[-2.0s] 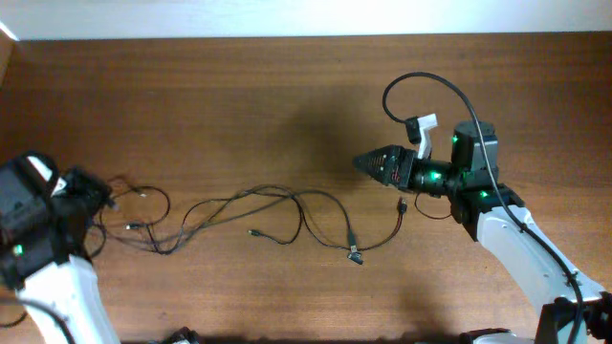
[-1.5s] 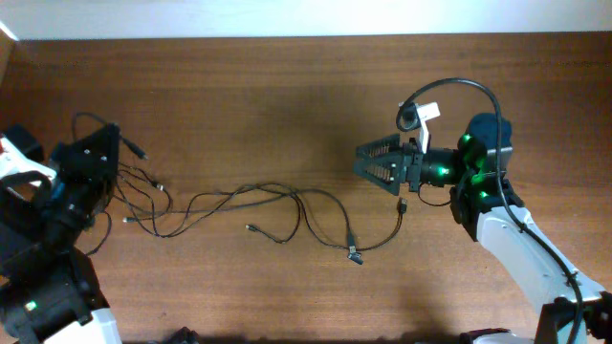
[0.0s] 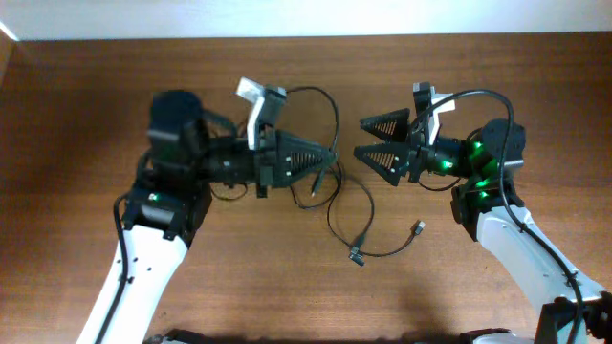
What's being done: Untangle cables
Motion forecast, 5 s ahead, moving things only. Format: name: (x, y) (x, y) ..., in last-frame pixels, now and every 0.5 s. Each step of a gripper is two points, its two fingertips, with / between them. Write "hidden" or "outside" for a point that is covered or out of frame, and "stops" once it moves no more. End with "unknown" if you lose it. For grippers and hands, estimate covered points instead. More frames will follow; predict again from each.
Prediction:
thick black cable: (296, 158) (300, 158) (304, 158) (308, 158) (314, 156) (316, 159) (322, 156) (353, 141) (399, 130) (427, 131) (449, 140)
robot's left gripper: (330, 156)/(330, 156) (346, 153)/(346, 153) (358, 157)/(358, 157) (363, 159)/(367, 163) (291, 133)/(334, 144) (246, 115)/(296, 124) (222, 108)/(270, 114) (238, 106)/(285, 122) (233, 116)/(274, 133) (231, 115)/(273, 133) (236, 116)/(248, 121)
robot's right gripper: (356, 150)/(361, 123) (358, 140)/(359, 132) (358, 139)/(359, 133) (359, 135)/(359, 135) (371, 131)/(371, 131) (370, 139)/(370, 139) (375, 142)/(375, 142) (478, 99)/(478, 99) (581, 104)/(581, 104) outside outside

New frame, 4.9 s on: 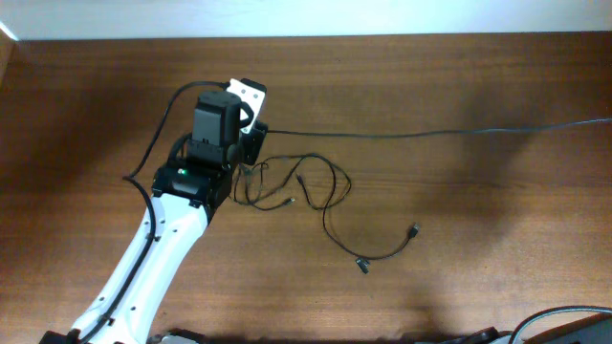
thick black cable: (449, 132) (449, 167) (449, 184) (449, 180) (450, 186) (452, 185) (454, 186) (455, 197) (459, 201) stops
robot's left gripper: (228, 112)/(255, 122) (240, 119)/(282, 141) (239, 151)/(272, 183) (242, 162)/(259, 198) (273, 194)/(273, 194) (274, 175)/(276, 218) (272, 202)/(272, 207) (273, 189)/(273, 220) (292, 184)/(296, 233) (289, 195)/(320, 223) (281, 211)/(308, 232)

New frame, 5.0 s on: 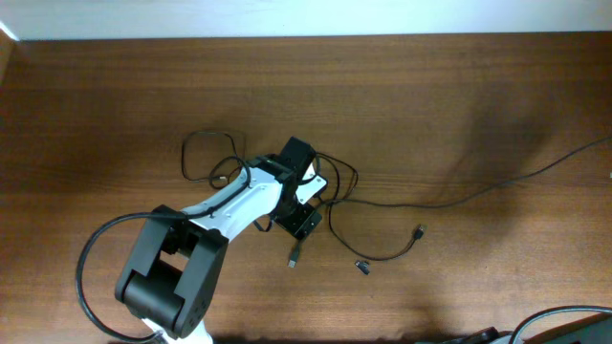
thick black cable: (459, 201) (457, 204) (465, 164) (464, 128) (463, 110) (460, 101) (459, 112) (459, 103) stops
robot's left gripper: (281, 211)/(308, 232) (300, 225)/(301, 226) (318, 204)/(318, 204) (306, 84)/(306, 84) (307, 63)/(307, 63) (281, 72)/(281, 72) (297, 80)/(297, 80) (303, 88)/(303, 88) (303, 90)/(303, 90) (287, 83)/(318, 107) (291, 95)/(321, 120)
robot's right gripper: outside outside outside outside outside outside outside outside (606, 119)/(606, 119) outside/(610, 127) outside/(609, 149)

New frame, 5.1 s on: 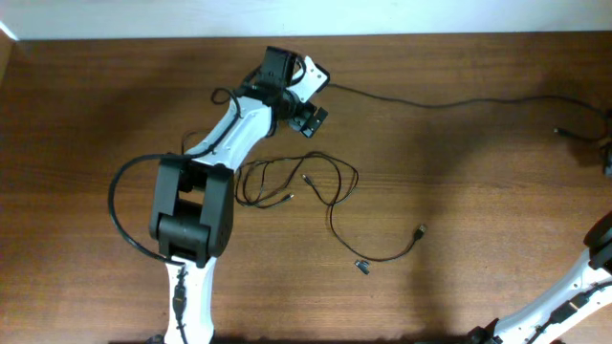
long thin black cable: (323, 199) (323, 199) (323, 199) (323, 199) (323, 199) (322, 199) (318, 201) (319, 197) (320, 196) (319, 196) (318, 173)
robot's left gripper: (294, 93)/(324, 118) (240, 94)/(277, 113) (188, 124)/(226, 137) (196, 176)/(236, 194) stops
robot's right gripper: outside/(610, 150) outside (438, 115)/(481, 128) (371, 181)/(415, 169) (360, 233)/(402, 228) (357, 247)/(397, 260) (376, 253)/(376, 253) (378, 151)/(378, 151) (380, 217)/(406, 229) (392, 237)/(393, 238) (381, 154)/(381, 154)

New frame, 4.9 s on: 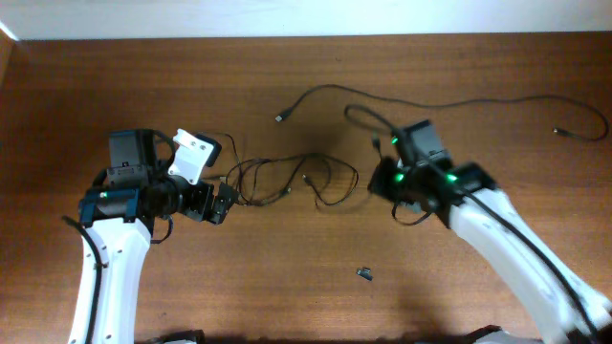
long thin black cable: (310, 177) (349, 158) (406, 153) (399, 163) (398, 165) (398, 165) (398, 165) (388, 169) (372, 175) (356, 182) (356, 182)
short thin black cable: (266, 165) (268, 169) (279, 169) (286, 171) (287, 171) (287, 171) (287, 171) (267, 175) (233, 180) (199, 186) (203, 187)
robot's left gripper: (196, 177)/(237, 195) (196, 177)/(237, 195) (198, 181)/(238, 199) (225, 179)/(258, 196) (266, 188)/(300, 203) (264, 194)/(303, 184) (266, 204)/(292, 192) (278, 199)/(278, 199) (206, 150)/(206, 150) (110, 198)/(111, 196) (92, 228)/(125, 186)
robot's right gripper: (378, 180)/(378, 180) (439, 122)/(439, 122) (550, 124)/(550, 124) (529, 139)/(529, 139) (526, 142)/(526, 142) stops

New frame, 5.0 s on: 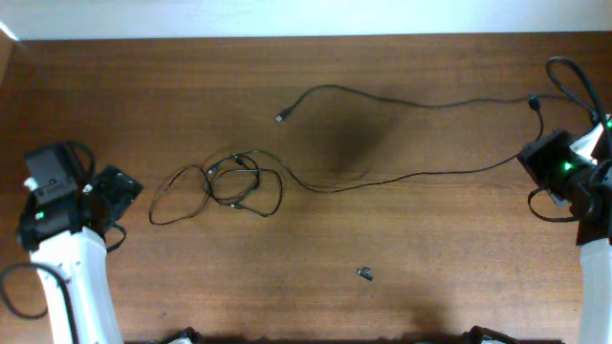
long thin black cable: (356, 182) (356, 182) (356, 182) (352, 177) (334, 157) (322, 150) (402, 166) (449, 175) (466, 171) (457, 172) (449, 179)
short thin black cable: (203, 187) (203, 187) (203, 187) (202, 183) (197, 164) (214, 158) stops
robot's left gripper: (92, 228)/(125, 186) (179, 169)/(222, 166) (167, 166)/(211, 170) (188, 168)/(212, 174) (187, 150)/(187, 150) (112, 113)/(112, 113) (223, 131)/(223, 131) (306, 143)/(306, 143) (324, 162)/(324, 162) (278, 117)/(314, 136) (277, 127)/(314, 150)
robot's right gripper: (527, 147)/(527, 147) (527, 147)/(527, 147) (527, 147)/(527, 147) (527, 147)/(527, 148) (526, 148)/(526, 149) (528, 149)/(528, 149) (606, 169)/(606, 169) outside outside outside outside

